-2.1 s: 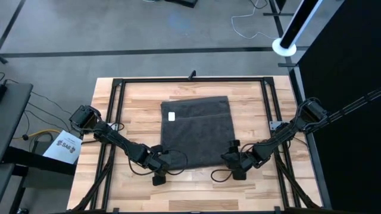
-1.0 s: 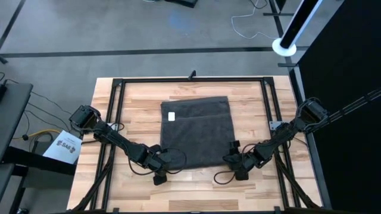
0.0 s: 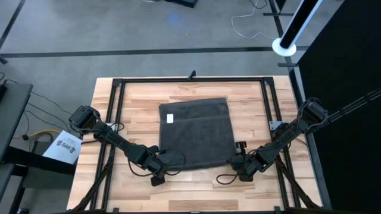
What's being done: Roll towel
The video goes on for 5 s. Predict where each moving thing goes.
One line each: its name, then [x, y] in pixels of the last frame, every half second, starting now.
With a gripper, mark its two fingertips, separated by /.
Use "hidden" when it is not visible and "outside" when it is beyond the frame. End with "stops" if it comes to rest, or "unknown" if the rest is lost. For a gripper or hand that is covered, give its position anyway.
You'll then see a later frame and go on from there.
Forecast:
dark grey towel: [196, 135] [198, 147] [199, 150] stops
robot's left gripper: [161, 170]/[161, 170] [160, 185]/[160, 185] [162, 188]/[162, 188] [160, 178]/[160, 178] [161, 175]/[161, 175] [161, 173]/[162, 175] [157, 173]/[158, 174] [163, 177]/[164, 179] [167, 173]/[168, 175] [163, 172]/[164, 175] [164, 168]/[164, 170]
robot's right gripper: [234, 163]/[234, 162] [241, 180]/[240, 180] [244, 179]/[244, 179] [238, 169]/[238, 169] [239, 165]/[240, 163] [232, 167]/[231, 163] [226, 169]/[226, 169] [227, 169]/[227, 169] [228, 168]/[228, 168] [234, 167]/[234, 167] [237, 161]/[237, 161]

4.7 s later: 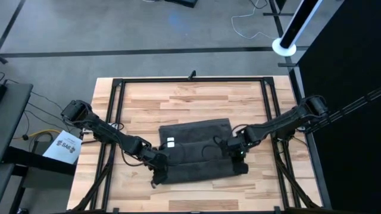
dark grey towel: [199, 152] [199, 151] [199, 150] [199, 150] [199, 150] [199, 150] [198, 151] [197, 151] [198, 151] [198, 154] [199, 164]
robot's left gripper: [165, 171]/[166, 174] [163, 165]/[164, 168] [167, 172]/[168, 175] [165, 186]/[164, 191] [171, 182]/[168, 191] [171, 177]/[170, 185] [169, 180]/[169, 180] [170, 183]/[169, 188] [166, 173]/[164, 184] [162, 182]/[162, 183] [161, 190]/[161, 191]
robot's right gripper: [233, 164]/[233, 164] [237, 159]/[237, 159] [224, 190]/[224, 189] [209, 193]/[204, 183] [219, 186]/[215, 175] [237, 177]/[235, 167] [235, 172]/[235, 172] [236, 173]/[236, 173] [235, 174]/[235, 173] [235, 179]/[235, 179] [243, 187]/[243, 186]

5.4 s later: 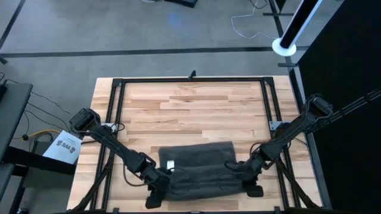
robot's left gripper: [162, 200]/[162, 200] [162, 195]/[162, 195] [163, 190]/[163, 191] [162, 182]/[163, 186] [164, 175]/[165, 179] [165, 172]/[166, 176] [181, 193]/[180, 197] [192, 195]/[192, 197] [198, 188]/[198, 190] [200, 185]/[200, 187] [196, 192]/[195, 194]
robot's right gripper: [244, 193]/[244, 193] [242, 185]/[242, 185] [242, 184]/[242, 184] [244, 181]/[244, 179] [251, 175]/[251, 170] [237, 186]/[234, 181] [216, 212]/[213, 206] outside/[205, 210] outside/[207, 211] [208, 212]/[206, 206] [209, 213]/[207, 206]

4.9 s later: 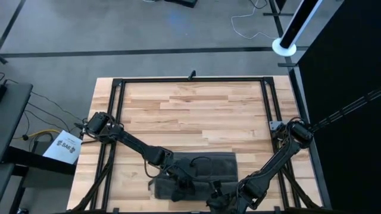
robot's left gripper: [196, 192]/[195, 195] [198, 186]/[197, 188] [197, 179]/[197, 181] [197, 177]/[197, 179] [197, 177]/[197, 179] [197, 176]/[197, 177] [178, 165]/[178, 168] [167, 190]/[164, 194] [172, 183]/[168, 193] [168, 174]/[167, 183] [162, 190]/[162, 191]
robot's right gripper: [209, 213]/[207, 207] [208, 213]/[206, 206] [208, 211]/[206, 205] [205, 203]/[201, 193] [202, 200]/[197, 190] [201, 189]/[199, 184] [202, 186]/[202, 184] [202, 186]/[202, 185] [202, 186]/[201, 185] [202, 187]/[201, 185] [204, 196]/[204, 195]

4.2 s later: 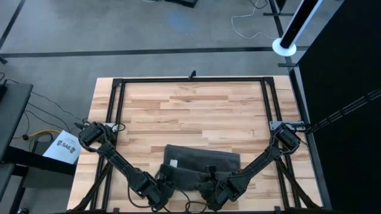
dark grey towel: [201, 171] [202, 176] [203, 182] [205, 187] [202, 177] [199, 167] [196, 157] [196, 162] [195, 168] stops
robot's left gripper: [172, 179]/[168, 189] [166, 179]/[166, 181] [163, 193]/[162, 194] [168, 186]/[168, 187] [164, 189]/[164, 190] [164, 153]/[164, 154] [160, 161]/[160, 161] [159, 178]/[159, 179] [159, 171]/[159, 172] [163, 162]/[163, 162] [160, 156]/[161, 160]
robot's right gripper: [201, 186]/[201, 185] [202, 189]/[202, 187] [207, 201]/[207, 199] [210, 200]/[209, 199] [210, 197]/[209, 196] [206, 161]/[206, 159] [204, 165]/[203, 163] [204, 187]/[204, 186] [201, 178]/[201, 177] [201, 172]/[201, 171] [201, 170]/[200, 169]

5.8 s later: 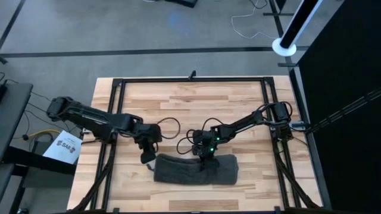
dark grey towel: [196, 169] [196, 169] [196, 169] [196, 170] [198, 171] [204, 175] [206, 177] [206, 177] [204, 179] [200, 177] [199, 177]
robot's left gripper: [155, 153]/[156, 156] [166, 164]/[166, 168] [172, 163]/[172, 167] [169, 160]/[169, 164] [168, 160]/[169, 164] [171, 161]/[171, 165] [180, 158]/[179, 165] [181, 154]/[177, 165] [174, 162]/[172, 167] [168, 162]/[168, 163] [168, 161]/[168, 162]
robot's right gripper: [201, 171]/[200, 170] [201, 171]/[200, 170] [200, 171]/[200, 170] [200, 171]/[200, 170] [209, 172]/[206, 167] [216, 180]/[215, 175] [216, 181]/[215, 176] [216, 181]/[214, 176] [216, 181]/[214, 176] [228, 182]/[225, 176] [234, 187]/[234, 186]

